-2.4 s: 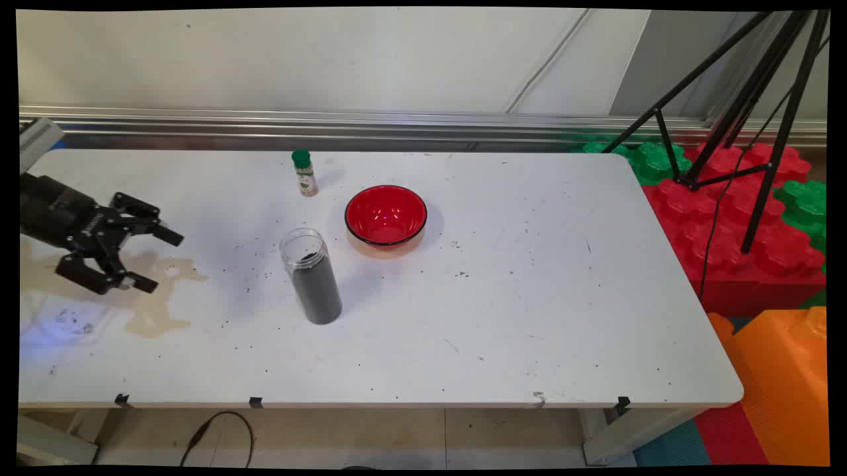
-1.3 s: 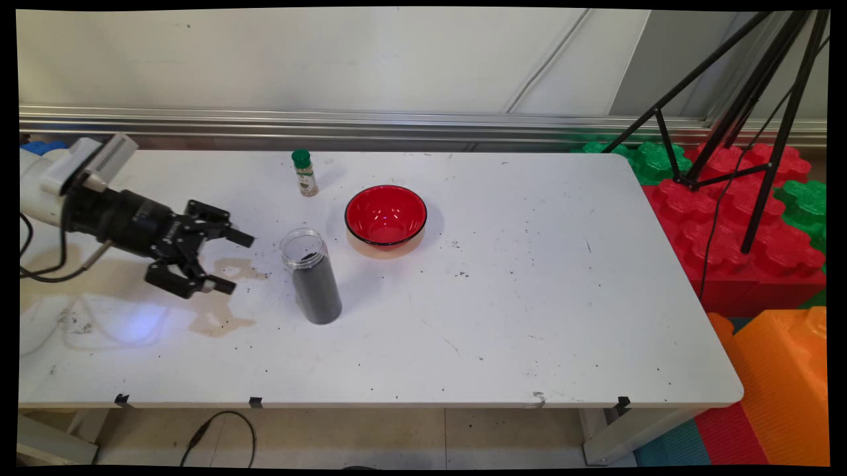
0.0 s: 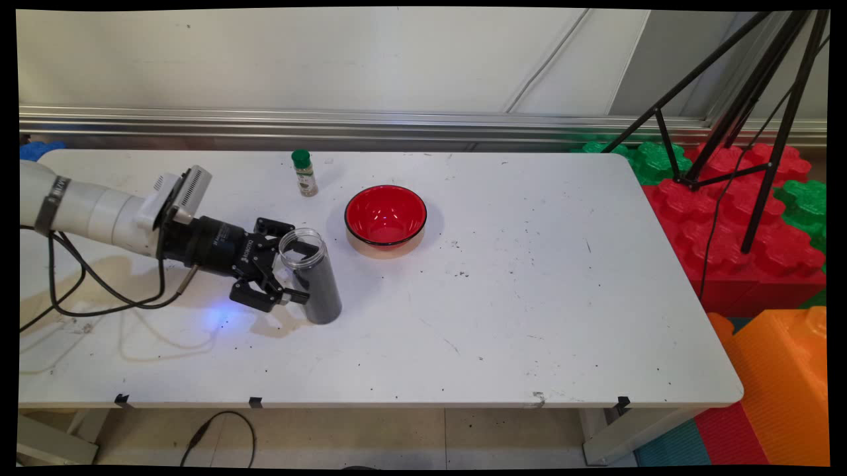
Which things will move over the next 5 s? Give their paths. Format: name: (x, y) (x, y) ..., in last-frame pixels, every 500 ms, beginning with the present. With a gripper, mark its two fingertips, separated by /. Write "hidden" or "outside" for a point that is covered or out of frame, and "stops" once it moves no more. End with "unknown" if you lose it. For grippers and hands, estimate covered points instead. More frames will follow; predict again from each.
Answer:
clear jar of dark grains: (312, 278) (313, 277) (316, 275) (316, 267) (313, 245) (312, 202) (323, 158) (333, 114) (344, 75) (354, 71) (364, 68)
black two-finger gripper: (315, 251)/(306, 299) (319, 255)/(316, 300) (324, 257)/(327, 294) (324, 246)/(327, 283) (321, 224)/(324, 260) (320, 182)/(320, 217) (331, 141)/(331, 174) (341, 99)/(341, 132) (352, 63)/(352, 95) (360, 59)/(360, 94) (369, 56)/(369, 95)

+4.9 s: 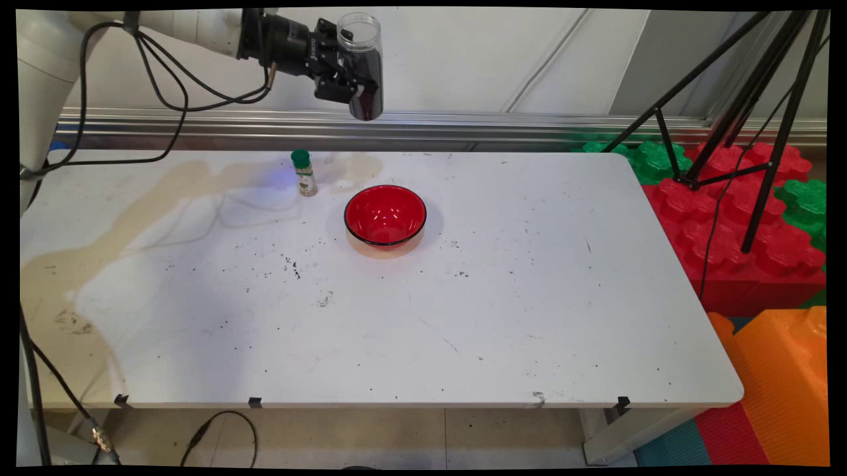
clear jar of dark grains: (363, 67) (371, 72) (375, 82) (375, 86) (376, 90) (377, 94) (377, 100) (377, 105) (380, 113) (383, 122) (386, 130)
black two-finger gripper: (368, 56)/(368, 94) (376, 56)/(375, 99) (386, 66)/(385, 102) (388, 71)/(384, 106) (389, 75)/(382, 110) (390, 80)/(381, 114) (390, 85)/(380, 120) (390, 90)/(380, 127) (396, 99)/(384, 131) (399, 111)/(388, 138) (401, 120)/(390, 144)

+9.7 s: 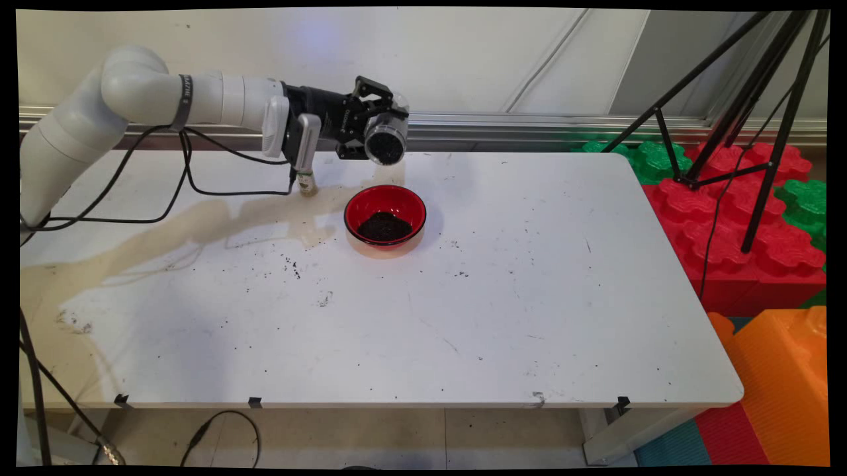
clear jar of dark grains: (388, 128) (386, 121) (383, 114) (380, 107) (377, 108) (376, 118) (375, 137) (375, 162) (380, 196) (384, 231) (383, 250)
black two-finger gripper: (404, 111)/(393, 145) (400, 105)/(391, 142) (394, 99)/(389, 137) (389, 94)/(386, 132) (386, 100)/(385, 131) (385, 113)/(386, 141) (385, 131)/(387, 161) (386, 156)/(384, 186) (392, 189)/(388, 221) (396, 221)/(393, 257) (396, 239)/(392, 275)

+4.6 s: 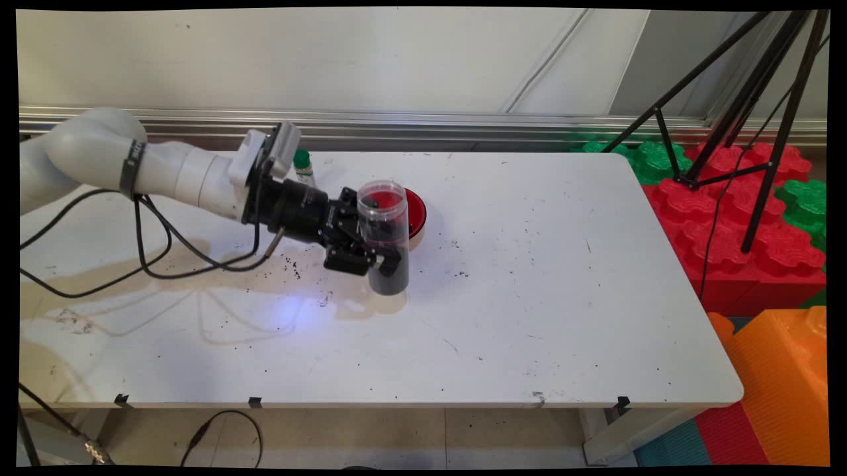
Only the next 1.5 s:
clear jar of dark grains: (385, 238) (382, 254) (379, 269) (377, 282)
black two-finger gripper: (397, 227)/(394, 264) (395, 242)/(392, 277) (393, 256)/(390, 290) (392, 267)/(388, 300)

